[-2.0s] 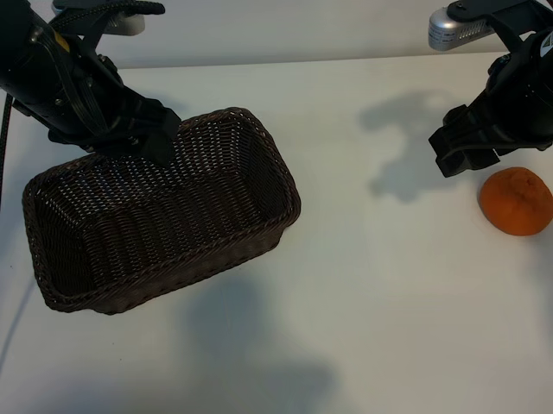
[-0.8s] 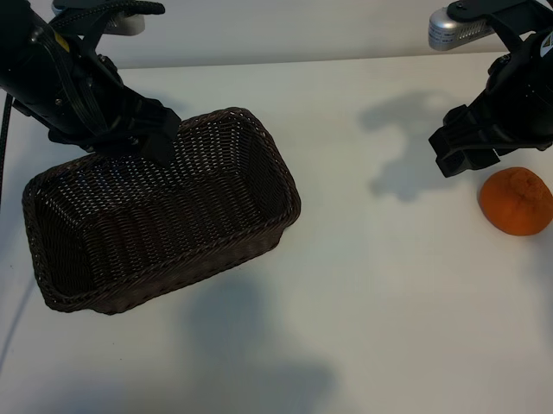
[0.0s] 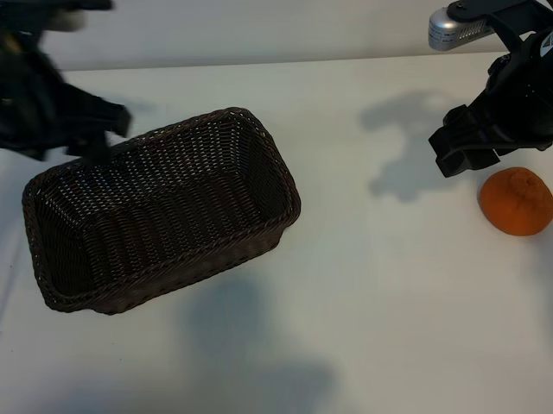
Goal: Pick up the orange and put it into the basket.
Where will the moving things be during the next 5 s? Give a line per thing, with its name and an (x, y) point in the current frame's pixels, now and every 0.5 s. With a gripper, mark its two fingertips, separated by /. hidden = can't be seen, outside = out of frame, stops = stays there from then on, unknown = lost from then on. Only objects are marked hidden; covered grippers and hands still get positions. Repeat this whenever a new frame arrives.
dark brown wicker basket: (162, 210) (162, 210) (162, 210) (162, 210) (162, 210) (162, 210) (162, 213) (161, 218) (166, 216) (181, 208) (195, 199)
robot's left gripper: (55, 150)/(107, 156) outside/(32, 223) outside/(22, 258) outside/(34, 237) (12, 258)/(56, 239) (43, 258)/(83, 239) (51, 270)/(90, 252) (58, 264)/(84, 252) (59, 241)/(85, 229) (89, 218)/(109, 209) (90, 190)/(110, 180)

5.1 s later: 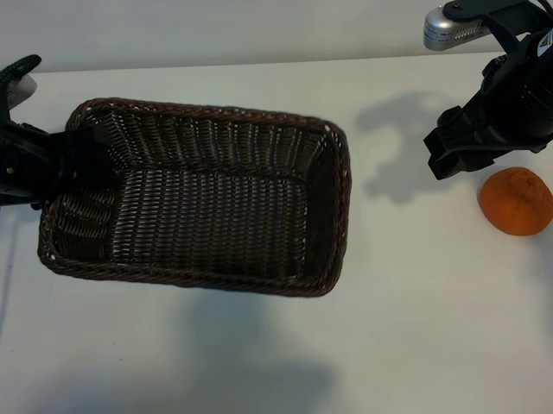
dark brown wicker basket: (197, 198) (208, 158) (234, 151) (265, 151) (295, 152) (303, 156) (305, 162) (306, 168) stops
robot's left gripper: (93, 188)/(112, 178) (102, 164)/(120, 151) (139, 125)/(156, 113) (188, 132)/(205, 120) (206, 157)/(223, 145) (208, 161)/(225, 150) (210, 166)/(227, 155) (197, 162)/(234, 140) (158, 143)/(200, 125) (141, 85)/(186, 71) (20, 90)/(73, 86)

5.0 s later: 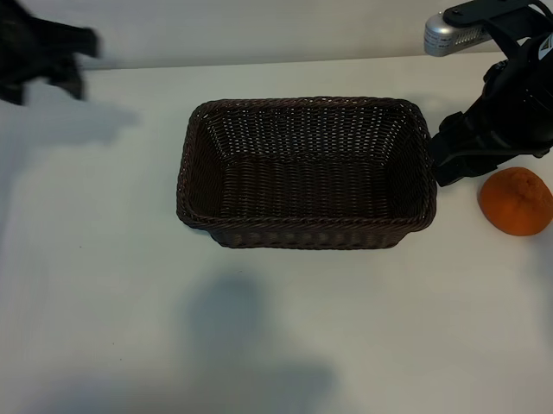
robot's left gripper: (20, 90)/(73, 86) outside outside outside outside outside outside outside outside outside outside
robot's right gripper: (443, 176)/(487, 159) (443, 176)/(487, 159) (442, 176)/(486, 159) (442, 176)/(486, 159) (443, 176)/(487, 159) (443, 177)/(487, 160) (444, 179)/(488, 162) (444, 180)/(488, 163) (455, 163)/(499, 150) (490, 152)/(538, 144) (513, 169)/outside

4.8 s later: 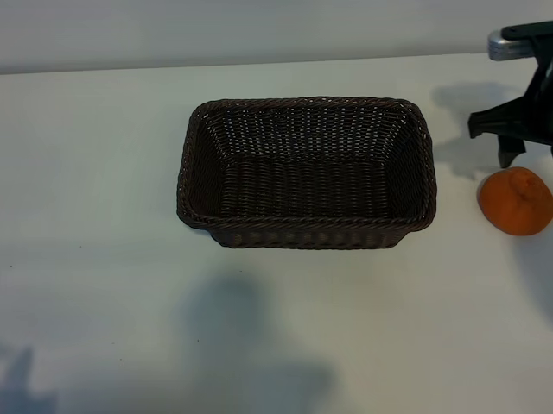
orange: (516, 201) (516, 201) (517, 200) (524, 192) (547, 156) (543, 118) (450, 119) (373, 148) (335, 175) (330, 189) (329, 194)
robot's right gripper: (509, 163)/outside (507, 184)/(550, 184) (517, 195)/(526, 194) (527, 186)/(533, 186) outside outside (463, 109)/(470, 107) (347, 134)/(353, 131) (329, 161)/(335, 158) (327, 180)/(332, 178) (314, 189)/(352, 172)

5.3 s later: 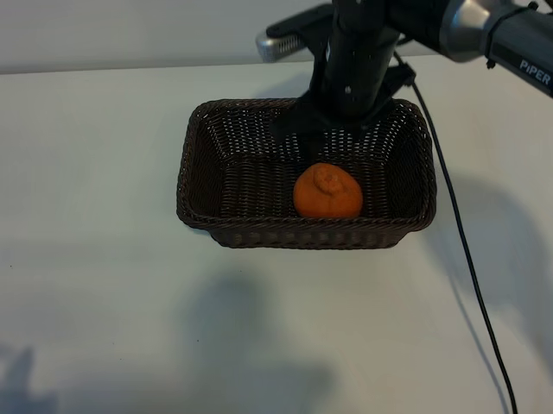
robot's right gripper: (310, 156)/(350, 138) (412, 89)/(452, 78) (533, 65)/outside outside outside outside outside outside outside outside outside

